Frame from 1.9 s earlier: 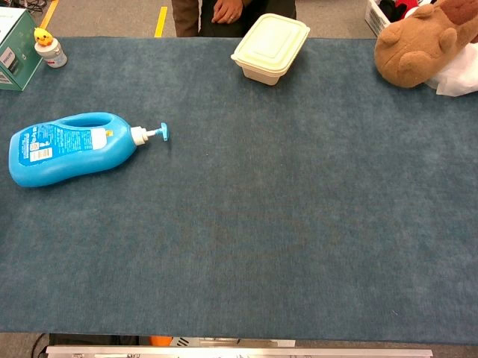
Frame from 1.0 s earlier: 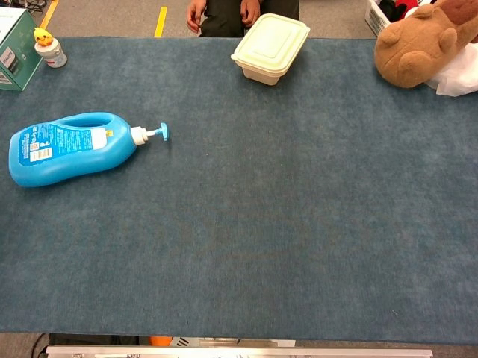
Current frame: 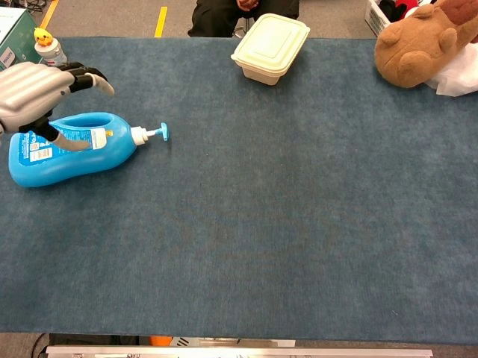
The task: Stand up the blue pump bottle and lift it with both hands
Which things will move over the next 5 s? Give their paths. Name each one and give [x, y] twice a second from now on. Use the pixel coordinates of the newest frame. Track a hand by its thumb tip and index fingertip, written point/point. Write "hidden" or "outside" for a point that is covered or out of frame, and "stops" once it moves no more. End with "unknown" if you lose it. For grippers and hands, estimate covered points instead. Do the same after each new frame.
blue pump bottle: [78, 148] [78, 148] [77, 148] [77, 145] [78, 139] [78, 138] [78, 138] [78, 138] [78, 138] [78, 137] [82, 135]
left robot hand: [88, 145]/[113, 93] [119, 163]/[146, 113] [73, 171]/[104, 117] [44, 171]/[76, 114] [47, 161]/[78, 107] [84, 166]/[108, 124] [118, 166]/[137, 135] [131, 162]/[145, 138] [134, 166]/[144, 145] [134, 163]/[143, 146] [137, 150]/[145, 132]

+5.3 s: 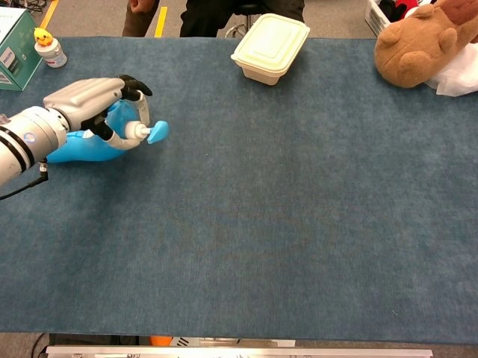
blue pump bottle: [84, 133] [96, 122] [103, 111] [100, 106] [99, 107] [91, 111] [89, 112] [87, 113] stops
left robot hand: [138, 142]/[146, 124] [130, 104]/[134, 84] [114, 68]/[118, 44] [90, 58]/[95, 39] [59, 56]/[64, 42] [59, 61]/[71, 43] [56, 63]/[78, 38] [51, 64]/[78, 34] [46, 66]/[77, 30] [29, 73]/[52, 22] [4, 84]/[19, 28]
human hand on the left: [133, 6]/[135, 11] [127, 12]/[130, 18] [128, 8]/[131, 14] [128, 9]/[131, 15] [128, 9]/[131, 15] [127, 9]/[130, 15] [126, 9]/[129, 15] [126, 9]/[129, 16] [125, 9]/[128, 16] [140, 5]/[143, 12] [179, 9]/[175, 17]
human hand on the right: outside outside outside outside outside outside outside outside outside [155, 22]/[147, 29] [194, 17]/[188, 25]

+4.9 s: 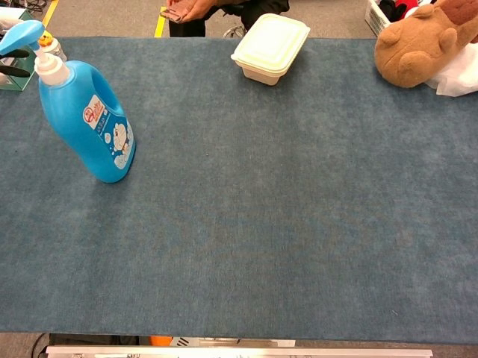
blue pump bottle: [85, 114] [85, 114] [85, 114] [85, 114] [85, 114] [85, 114] [85, 114] [91, 112] [102, 106] [97, 96] [87, 99]
left robot hand: [6, 79]/[24, 25] [0, 96]/[5, 37] [9, 116]/[17, 57] [43, 126]/[44, 68] [56, 126]/[48, 67] [71, 134]/[49, 75] [87, 128]/[61, 75] [98, 122]/[76, 73] [100, 114]/[88, 65] [90, 105]/[85, 52] [74, 109]/[72, 55]
human hand on the left: [171, 3]/[167, 10] [200, 27]/[195, 34] [202, 28]/[194, 36] [199, 28]/[189, 36] stops
human hand on the right: [185, 11]/[178, 21] [219, 32]/[216, 38] [213, 34]/[210, 39] [209, 32]/[206, 38] stops

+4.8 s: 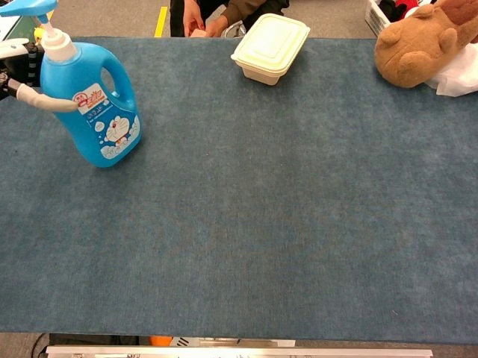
blue pump bottle: [89, 97] [82, 102] [78, 93] [79, 94] [80, 94] [80, 94] [80, 94] [82, 96] [87, 88] [98, 78] [114, 77]
left robot hand: [77, 106]/[74, 52] [68, 115]/[68, 60] [53, 107]/[46, 52] [36, 101]/[35, 46] [24, 100]/[14, 41] [38, 113]/[18, 56] [58, 114]/[35, 66] [72, 112]/[48, 73] [76, 98]/[56, 65] [82, 88]/[67, 51] [94, 94]/[78, 51]
human hand on the left: [202, 28]/[187, 36] [202, 28]/[187, 36] [202, 28]/[187, 36] [192, 25]/[181, 33] [185, 22]/[174, 31] stops
human hand on the right: [208, 31]/[205, 37] [208, 31]/[205, 37] [208, 31]/[205, 37] [199, 31]/[201, 37] [196, 29]/[195, 37] [195, 27]/[194, 37] [194, 29]/[195, 37] [193, 30]/[195, 37] [195, 26]/[191, 37] stops

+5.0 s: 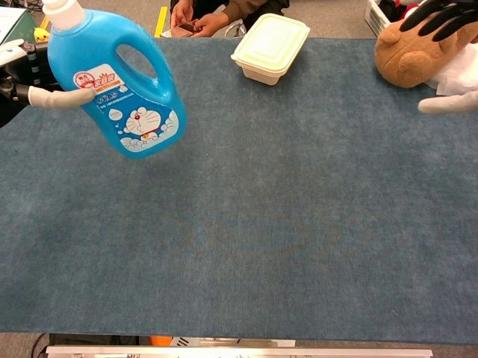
blue pump bottle: [114, 77] [122, 84] [136, 92] [143, 92] [143, 95] [152, 101] [159, 103] [163, 103] [163, 104] [162, 106] [166, 102]
left robot hand: [94, 94]/[78, 51] [102, 104]/[87, 57] [116, 112]/[100, 64] [122, 112]/[106, 64] [120, 116]/[105, 66] [129, 122]/[114, 71] [137, 123]/[122, 71] [140, 122]/[125, 71] [138, 120]/[124, 71] [136, 117]/[123, 68] [130, 117]/[116, 57]
right robot hand: [420, 107]/[400, 3] [349, 86]/[330, 22] [294, 80]/[280, 43] [235, 79]/[224, 46] [217, 81]/[206, 41] [200, 89]/[188, 47] [185, 96]/[176, 48] [176, 96]/[167, 46] [175, 86]/[165, 47] [174, 77]/[165, 48] [177, 70]/[169, 44]

